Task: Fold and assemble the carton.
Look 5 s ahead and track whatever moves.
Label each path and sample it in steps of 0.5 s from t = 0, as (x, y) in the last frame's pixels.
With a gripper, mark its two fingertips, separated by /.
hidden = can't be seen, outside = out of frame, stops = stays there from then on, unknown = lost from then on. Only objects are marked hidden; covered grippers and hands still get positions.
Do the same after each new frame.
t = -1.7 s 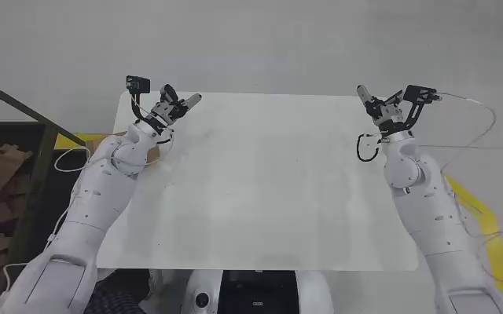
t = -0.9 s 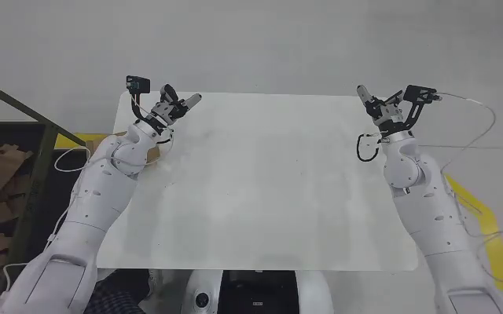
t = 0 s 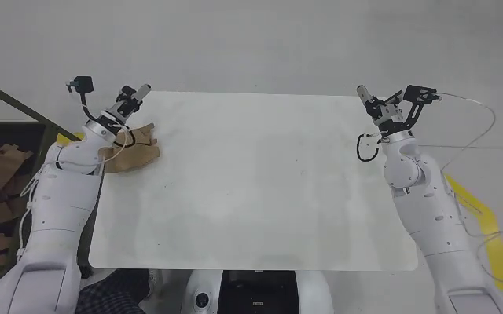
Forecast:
brown cardboard carton: (127, 148) (127, 148) (127, 148) (127, 148) (127, 148) (127, 148) (127, 148) (130, 147) (134, 145) (134, 136) (147, 118)
robot's left gripper: (135, 91)/(149, 86) (106, 101)/(114, 93) (80, 112)/(82, 100) (80, 112)/(82, 100) (60, 116)/(58, 99) (48, 133)/(53, 112) (68, 154)/(80, 134) (87, 158)/(97, 139) (100, 147)/(102, 140) (95, 126)/(95, 126) (105, 104)/(105, 103)

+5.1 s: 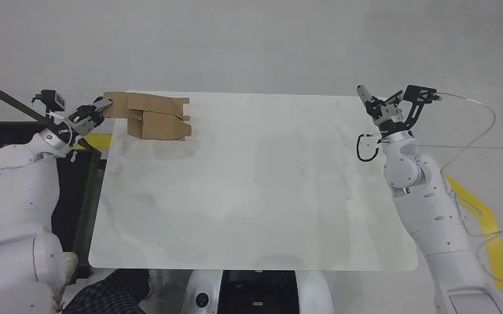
brown cardboard carton: (151, 115) (196, 98) (247, 128) (278, 150) (281, 159) (281, 159) (281, 159) (281, 159) (281, 159) (282, 155) (287, 138)
robot's left gripper: (111, 99)/(111, 99) (156, 77)/(156, 77) (219, 87)/(219, 87) (254, 118)/(254, 118) (253, 119)/(253, 119) (253, 119)/(253, 119) (253, 119)/(253, 119) (253, 119)/(253, 119) (253, 119)/(253, 119) (253, 119)/(253, 119) (251, 123)/(251, 116)
robot's right gripper: (358, 87)/(392, 91) (358, 87)/(392, 91) (358, 87)/(392, 91) (358, 87)/(392, 91) (358, 87)/(392, 91) (357, 88)/(391, 92) (334, 114)/(351, 118) (329, 138)/(325, 139) (316, 151)/(307, 149) (302, 152)/(302, 152) (305, 153)/(305, 153)

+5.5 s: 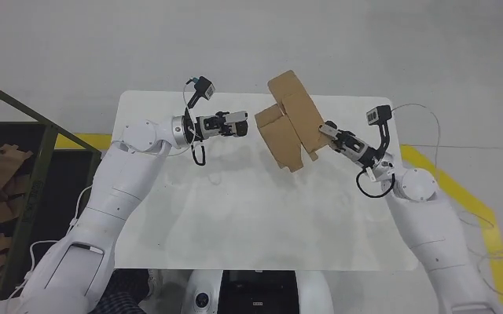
brown cardboard carton: (292, 122) (288, 113) (283, 105) (277, 100) (272, 117) (272, 152) (278, 154) (288, 137) (293, 124) (289, 128) (284, 132)
robot's left gripper: (247, 125)/(246, 115) (253, 129)/(255, 120) (260, 128)/(264, 117) (267, 118)/(267, 118) (255, 130)/(255, 130) (256, 160)/(256, 160) (257, 166)/(258, 165) (253, 154)/(255, 147) (250, 123)/(242, 103) (255, 122)/(250, 102) (261, 115)/(260, 107)
robot's right gripper: (319, 126)/(319, 126) (313, 117)/(313, 117) (309, 113)/(309, 114) (301, 115)/(301, 115) (329, 101)/(316, 121) (313, 129)/(299, 144) (297, 148)/(291, 153) (300, 142)/(300, 142) (308, 125)/(308, 125) (305, 127)/(304, 127) (301, 131)/(300, 131)

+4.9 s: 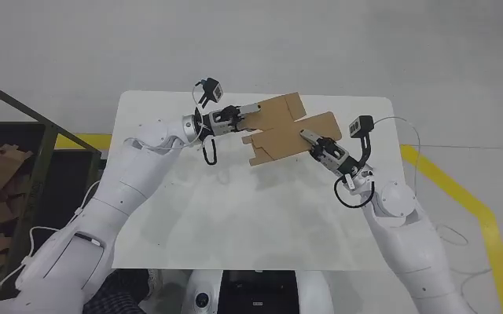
brown cardboard carton: (286, 130) (276, 136) (268, 145) (270, 150) stops
robot's left gripper: (260, 118)/(259, 106) (258, 110)/(258, 110) (249, 123)/(249, 122) (255, 127)/(255, 127) (254, 128)/(254, 127) (253, 127)/(253, 127) (251, 131)/(252, 121) (240, 129)/(234, 112) (238, 128)/(229, 113) (242, 130)/(234, 114) (245, 128)/(243, 117)
robot's right gripper: (301, 131)/(301, 131) (317, 124)/(309, 132) (322, 143)/(308, 148) (309, 152)/(296, 154) (295, 156)/(291, 157) (289, 162)/(288, 162) (290, 161)/(290, 161) (292, 160)/(292, 160) (291, 160)/(291, 160) (288, 162)/(288, 162) (287, 162)/(287, 163)

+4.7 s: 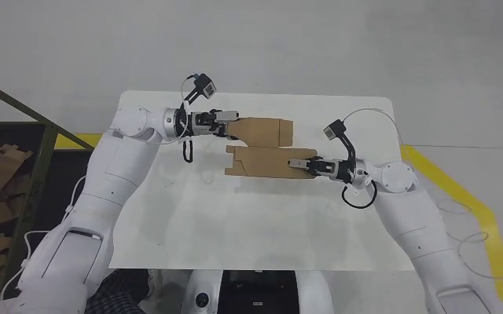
brown cardboard carton: (268, 150) (269, 149) (270, 148) (268, 144) (264, 153) (266, 155) (266, 156) (264, 158) (260, 160) (263, 160) (270, 161)
robot's left gripper: (243, 130)/(237, 115) (250, 127)/(250, 121) (251, 127)/(252, 124) (252, 127)/(252, 127) (254, 136)/(254, 136) (259, 140)/(259, 139) stops
robot's right gripper: (288, 162)/(288, 162) (287, 162)/(287, 162) (288, 162)/(288, 162) (297, 150)/(294, 153) (324, 143)/(310, 139) (302, 154)/(290, 150) (303, 150)/(290, 147) (293, 149)/(282, 150) (286, 151)/(278, 153) (281, 151)/(275, 154) (278, 151)/(275, 153)

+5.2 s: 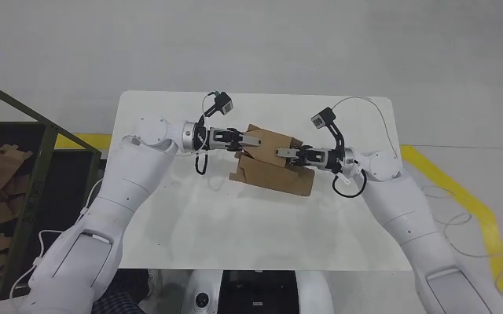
brown cardboard carton: (273, 162) (275, 160) (276, 160) (274, 162) (273, 164) (275, 163) (271, 166) (265, 172) (272, 161) (279, 148) (281, 141)
robot's left gripper: (261, 142)/(261, 142) (261, 144)/(262, 141) (251, 142)/(246, 131) (257, 142)/(248, 132) (264, 146)/(259, 137) (253, 140)/(244, 128) (247, 137)/(238, 124) (252, 139)/(245, 126) (249, 141)/(240, 129) (250, 148)/(241, 136) (256, 152)/(249, 140)
robot's right gripper: (277, 152)/(275, 152) (276, 151)/(276, 151) (277, 152)/(277, 152) (273, 154)/(273, 154) (269, 157)/(269, 157) (275, 154)/(275, 154) (270, 162)/(270, 162) (264, 167)/(264, 167) (272, 154)/(272, 154) (278, 140)/(278, 140) (278, 132)/(278, 133)

